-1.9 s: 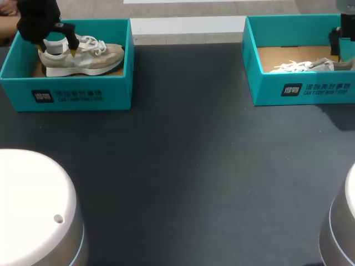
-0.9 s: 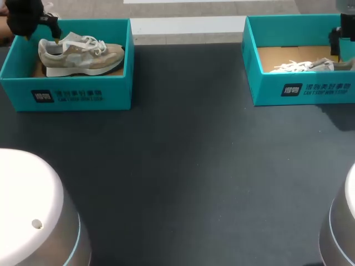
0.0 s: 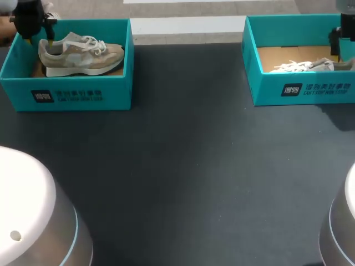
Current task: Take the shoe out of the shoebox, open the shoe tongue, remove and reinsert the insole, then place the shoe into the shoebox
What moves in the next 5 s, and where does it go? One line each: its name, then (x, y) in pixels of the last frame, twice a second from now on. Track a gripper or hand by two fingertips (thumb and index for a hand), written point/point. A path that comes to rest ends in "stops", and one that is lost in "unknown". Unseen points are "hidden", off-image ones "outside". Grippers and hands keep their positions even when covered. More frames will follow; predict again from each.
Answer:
beige and white sneaker: (81, 57) (81, 57) (81, 54) (77, 42) (65, 14) (59, 2) (67, 13) (95, 38) (130, 62) (166, 86) (191, 109)
black insole: hidden hidden hidden hidden hidden hidden hidden hidden hidden (184, 104) (193, 114)
robot's left gripper: (50, 47)/(33, 46) (46, 54)/(34, 53) (45, 58)/(37, 58) (36, 52)/(32, 51) (21, 18)/(17, 17) (11, 7)/(6, 6) (19, 21)/(14, 20) (43, 40)/(37, 39) (73, 65)/(67, 64) (109, 86)/(103, 84) (135, 100)/(129, 98)

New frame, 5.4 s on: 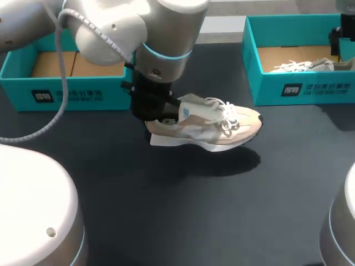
beige and white sneaker: (203, 124) (201, 139) (199, 152) (197, 162) stops
black insole: (205, 129) (202, 143) (201, 156) (200, 166) stops
robot's left gripper: (146, 118)/(141, 116) (148, 139)/(144, 138) (148, 152)/(143, 151) (147, 160)/(142, 158) (165, 154)/(138, 146) (156, 136)/(124, 129) (148, 134)/(116, 131) (132, 135)/(100, 144) (114, 129)/(87, 149) (109, 131)/(88, 157) (109, 139)/(98, 165)

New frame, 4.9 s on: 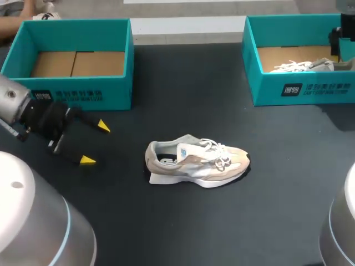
robot's left gripper: (108, 136)/(95, 163) (111, 146)/(105, 172) (113, 151)/(110, 177) (117, 152)/(114, 178) (137, 153)/(135, 178) (150, 153)/(150, 179) (157, 153)/(159, 178) (162, 154)/(164, 179) (163, 156)/(165, 178) stops

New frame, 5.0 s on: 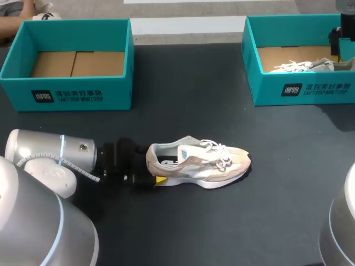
robot's right gripper: (339, 64)/outside (327, 62)/outside (291, 74)/(322, 75) (272, 84)/(304, 86) (272, 84)/(304, 86) (235, 107)/(268, 109) (195, 140)/(228, 139) (179, 143)/(210, 141) (172, 153)/(202, 150) (178, 159)/(207, 153) (178, 167)/(205, 157)

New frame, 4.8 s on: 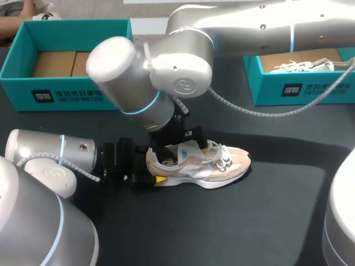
robot's right gripper: (176, 162)/(203, 154) (183, 166)/(205, 156) (194, 155)/(198, 153) (222, 144)/(223, 144) (240, 151)/(241, 150) (236, 152)/(254, 150) (209, 117)/(240, 115) (174, 121)/(186, 116) (181, 138)/(181, 138) (185, 140)/(185, 140) (181, 153)/(181, 153)

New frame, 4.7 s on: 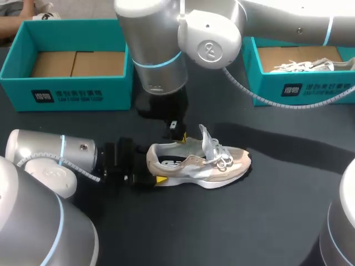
black insole: (200, 167) (200, 167) (200, 167) (199, 164) (198, 158) (197, 153) (186, 151) (180, 150) stops
human hand: outside outside outside (35, 9)/(31, 13) (36, 14)/(31, 17) (36, 18)/(31, 22) stops
robot's right gripper: (183, 145)/(183, 145) (181, 158)/(181, 158) (185, 164)/(187, 158) (183, 169)/(183, 168) (185, 163)/(185, 163) (189, 140)/(189, 140) (176, 135)/(176, 135) (165, 139)/(167, 132) (174, 142)/(173, 128) (167, 147)/(162, 137) (162, 153)/(158, 148)

